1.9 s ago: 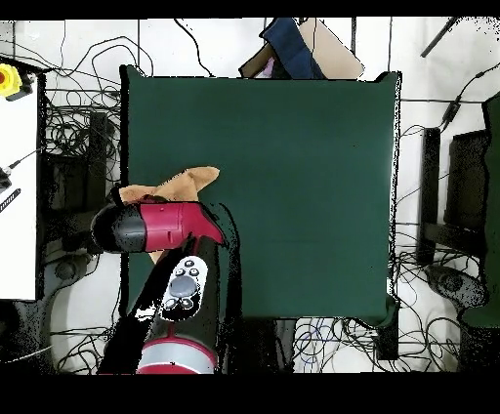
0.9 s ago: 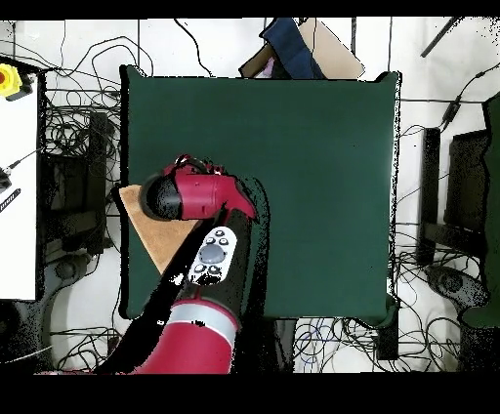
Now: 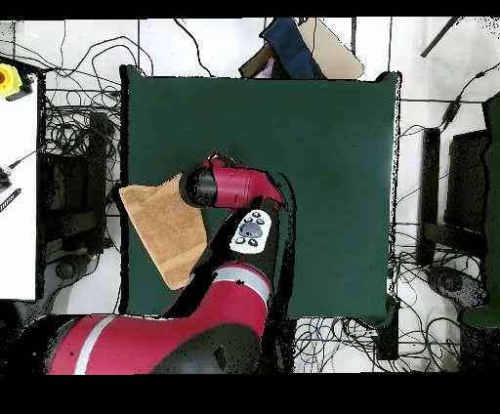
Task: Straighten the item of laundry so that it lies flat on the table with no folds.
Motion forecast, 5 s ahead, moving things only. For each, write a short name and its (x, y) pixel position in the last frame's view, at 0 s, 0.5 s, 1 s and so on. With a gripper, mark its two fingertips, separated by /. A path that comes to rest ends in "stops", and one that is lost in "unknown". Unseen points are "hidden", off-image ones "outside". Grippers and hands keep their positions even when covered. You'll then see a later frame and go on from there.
orange towel: (172, 222) (172, 222) (170, 223) (170, 225) (170, 224) (181, 218) (193, 211) (198, 208) stops
gripper: (233, 161)/(245, 166) (213, 160)/(225, 166) (196, 177)/(208, 183) (195, 190)/(206, 195) (198, 176)/(205, 179) (209, 175)/(209, 175) (266, 174)/(266, 174) (324, 180)/(324, 180) (302, 181)/(302, 181) (261, 193)/(261, 193) (226, 201)/(239, 207)

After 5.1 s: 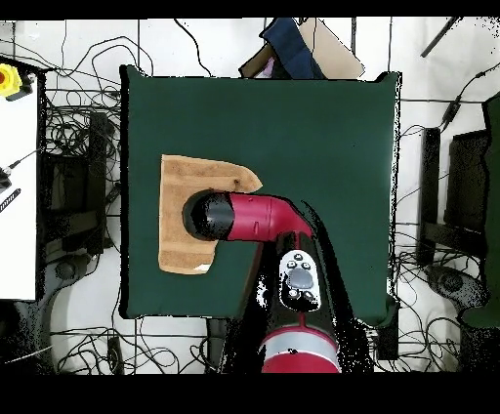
orange towel: (198, 208) (198, 208) (198, 208) (198, 208) (199, 208) (202, 208) (206, 206) (204, 216) (197, 233) (189, 241) (181, 243)
gripper: (223, 203)/(236, 209) (203, 222)/(216, 227) (182, 238)/(196, 243) (165, 241)/(178, 246) (182, 237)/(193, 242) (195, 237)/(195, 237) (202, 236)/(202, 236) (193, 249)/(193, 249) (181, 272)/(181, 272) (169, 273)/(169, 273) (156, 269)/(156, 269)

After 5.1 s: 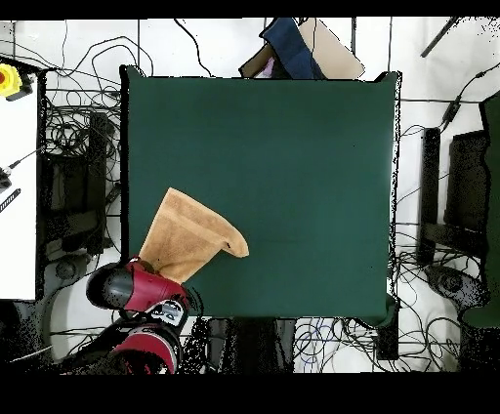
gripper: (153, 269)/(153, 269) (144, 263)/(154, 271) (142, 269)/(153, 277) (167, 213)/(178, 221) (198, 192)/(208, 200) (204, 212)/(215, 220) (196, 205)/(207, 213) (185, 206)/(196, 214) (185, 210)/(185, 210) (225, 205)/(225, 205) (290, 206)/(290, 206)

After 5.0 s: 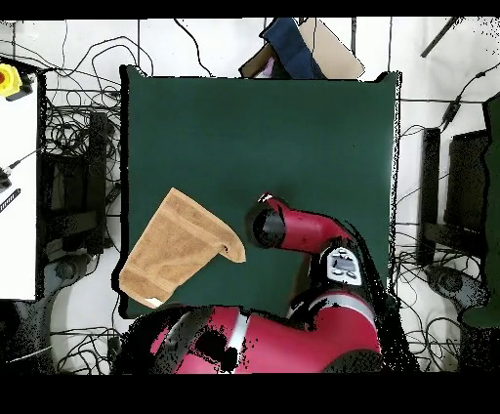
orange towel: (177, 245) (177, 245) (177, 245) (177, 245) (177, 245) (175, 246) (177, 245) (198, 228) (233, 221) (251, 218) (266, 214)
gripper: (282, 204)/(282, 204) (282, 211)/(294, 218) (235, 214)/(247, 221) (193, 217)/(206, 223) (184, 218)/(196, 222) (187, 217)/(188, 218) (192, 216)/(192, 216) (215, 206)/(215, 206) (261, 203)/(261, 203) (278, 202)/(278, 202) (292, 200)/(292, 200)

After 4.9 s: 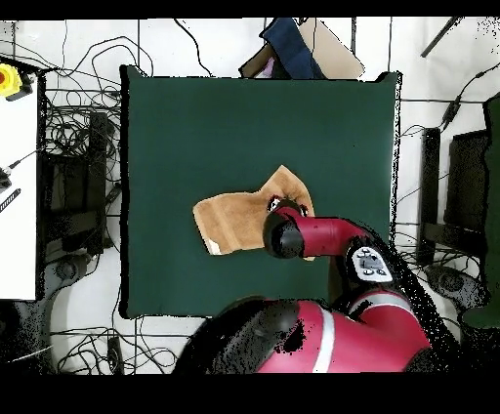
orange towel: (261, 216) (285, 209) (298, 197) (304, 191) (307, 192) stops
gripper: (287, 200)/(287, 200) (314, 193)/(314, 193) (325, 173)/(325, 173) (327, 163)/(330, 165) (328, 175)/(341, 179) (325, 185)/(339, 191) (300, 184)/(314, 189) (250, 189)/(263, 193) (233, 196)/(245, 198) (234, 195)/(247, 197) (241, 194)/(241, 194)

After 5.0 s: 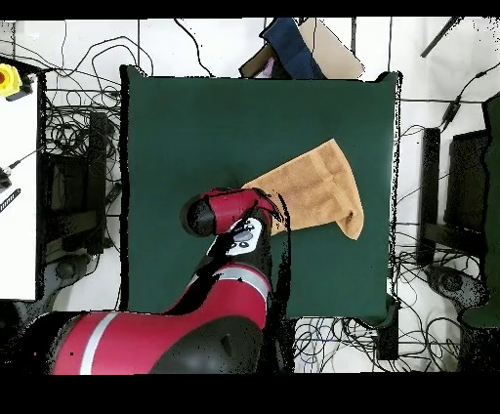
orange towel: (307, 194) (308, 194) (312, 194) (320, 199) (306, 205) (285, 216) (272, 231) (286, 244) (326, 249) (354, 245) (349, 228)
gripper: (241, 194)/(241, 194) (242, 195)/(242, 195) (272, 205)/(273, 205) (296, 223)/(296, 223) (259, 224)/(259, 224) (238, 239)/(238, 239) (235, 259)/(235, 259) (276, 273)/(276, 273) (349, 268)/(350, 268) (392, 240)/(392, 240) (388, 225)/(388, 225)

